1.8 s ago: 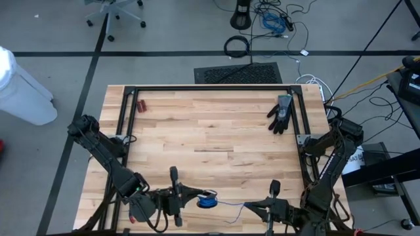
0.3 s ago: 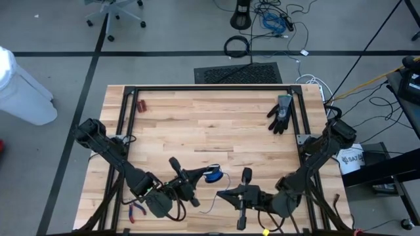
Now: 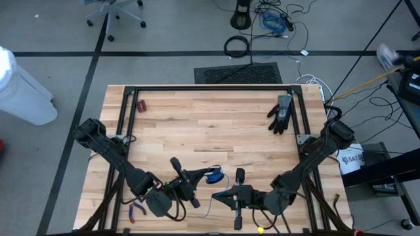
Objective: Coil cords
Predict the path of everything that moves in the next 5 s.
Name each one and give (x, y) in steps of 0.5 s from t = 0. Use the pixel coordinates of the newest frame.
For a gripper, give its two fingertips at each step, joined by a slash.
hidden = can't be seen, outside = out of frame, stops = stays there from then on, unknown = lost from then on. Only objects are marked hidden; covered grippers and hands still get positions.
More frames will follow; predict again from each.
spool of blue wire: (214, 174) (217, 177) (219, 177) (220, 178) (220, 177) (220, 176) (219, 178) (214, 179) (208, 179) (209, 182) (210, 185)
robot's left gripper: (207, 170)/(207, 170) (209, 173)/(209, 173) (211, 173)/(211, 173) (212, 173)/(212, 173) (212, 172)/(212, 172) (212, 172)/(212, 172) (212, 174)/(212, 174) (206, 175)/(206, 175) (201, 175)/(201, 175) (203, 179)/(203, 179) (204, 180)/(204, 180)
robot's right gripper: (212, 196)/(212, 196) (208, 190)/(208, 190) (207, 182)/(207, 182) (208, 185)/(208, 185) (207, 184)/(207, 184) (208, 181)/(208, 181) (208, 182)/(208, 182) (219, 204)/(219, 198) (227, 198)/(228, 191) (214, 199)/(216, 192) (208, 195)/(209, 191)

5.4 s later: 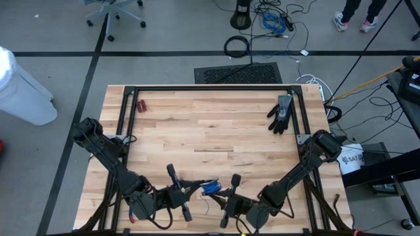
spool of blue wire: (211, 186) (209, 198) (208, 193) (207, 191) (206, 181) (207, 175) (208, 174) (208, 173) (209, 171) (217, 175) (218, 174)
robot's left gripper: (204, 182)/(204, 182) (204, 191)/(204, 191) (202, 188)/(202, 188) (201, 185)/(201, 185) (199, 174)/(199, 174) (200, 168)/(200, 168) (200, 168)/(200, 168) (201, 168)/(201, 168) (202, 165)/(202, 165) (210, 170)/(210, 170) (211, 170)/(211, 170)
robot's right gripper: (207, 193)/(207, 192) (216, 189)/(216, 189) (226, 198)/(226, 198) (216, 199)/(216, 199) (210, 191)/(210, 191) (208, 183)/(208, 183) (207, 185)/(209, 181) (211, 191)/(212, 185) (210, 196)/(211, 189) (207, 191)/(208, 185) (212, 200)/(213, 194)

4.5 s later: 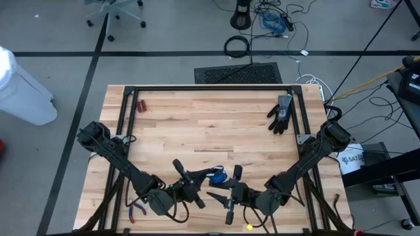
robot's right gripper: (207, 191)/(208, 185) (212, 200)/(213, 194) (221, 213)/(221, 209) (224, 211)/(224, 211) (228, 212)/(228, 208) (237, 200)/(239, 194) (239, 197)/(239, 195) (234, 190)/(238, 181) (232, 184)/(235, 179) (230, 182)/(232, 178) (232, 183)/(232, 183)

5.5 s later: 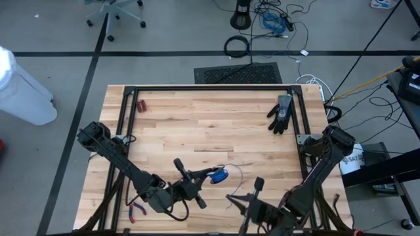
spool of blue wire: (219, 174) (219, 172) (219, 169) (221, 171) (223, 178) (223, 183) (222, 184) (218, 189) (213, 201) (212, 200) (213, 196)
robot's left gripper: (212, 170)/(212, 170) (211, 166)/(211, 166) (212, 164)/(213, 164) (213, 164)/(213, 164) (217, 175)/(217, 175) (217, 180)/(217, 180) (216, 181)/(216, 181) (213, 183)/(213, 183) (208, 196)/(208, 196) (206, 193)/(206, 193) (207, 187)/(207, 187)
robot's right gripper: (227, 194)/(227, 194) (221, 206)/(221, 206) (207, 210)/(207, 210) (199, 216)/(199, 216) (201, 217)/(201, 217) (204, 217)/(204, 217) (212, 222)/(212, 222) (216, 221)/(216, 221) (220, 210)/(220, 210) (233, 223)/(233, 223) (225, 220)/(225, 220)

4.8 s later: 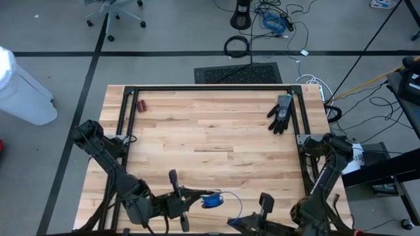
spool of blue wire: (212, 199) (213, 192) (215, 184) (216, 183) (217, 184) (214, 187) (212, 191) (211, 192) (211, 199) (211, 207) (211, 208)
robot's left gripper: (207, 193)/(207, 193) (208, 182)/(208, 182) (207, 175)/(207, 175) (209, 177)/(209, 177) (209, 178)/(209, 178) (209, 180)/(209, 180) (206, 186)/(206, 186) (205, 186)/(205, 186) (205, 192)/(205, 192) (207, 200)/(207, 200) (207, 201)/(207, 201)
robot's right gripper: (229, 222)/(229, 222) (217, 231)/(217, 231) (208, 225)/(208, 225) (198, 209)/(198, 209) (199, 199)/(199, 199) (201, 200)/(201, 200) (222, 233)/(222, 225) (246, 200)/(248, 192) (244, 211)/(244, 202) (231, 212)/(231, 202) (219, 205)/(219, 197)

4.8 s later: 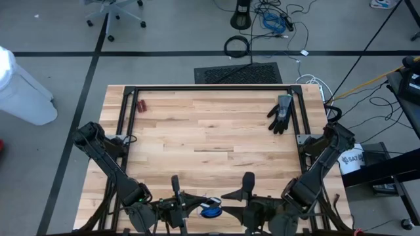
spool of blue wire: (211, 208) (211, 209) (211, 211) (211, 202) (221, 190) (230, 176) (231, 174) stops
robot's left gripper: (206, 200)/(206, 200) (207, 204)/(207, 204) (208, 203)/(208, 203) (204, 190)/(206, 194) (195, 199)/(197, 205) (210, 205)/(212, 210) (220, 207)/(224, 218) (218, 203)/(223, 213) (216, 196)/(222, 205) (217, 190)/(223, 199) (217, 190)/(221, 195)
robot's right gripper: (221, 207)/(221, 197) (219, 210)/(218, 205) (216, 207)/(216, 206) (217, 199)/(217, 199) (227, 185)/(227, 185) (237, 172)/(237, 172) (239, 171)/(239, 171) stops

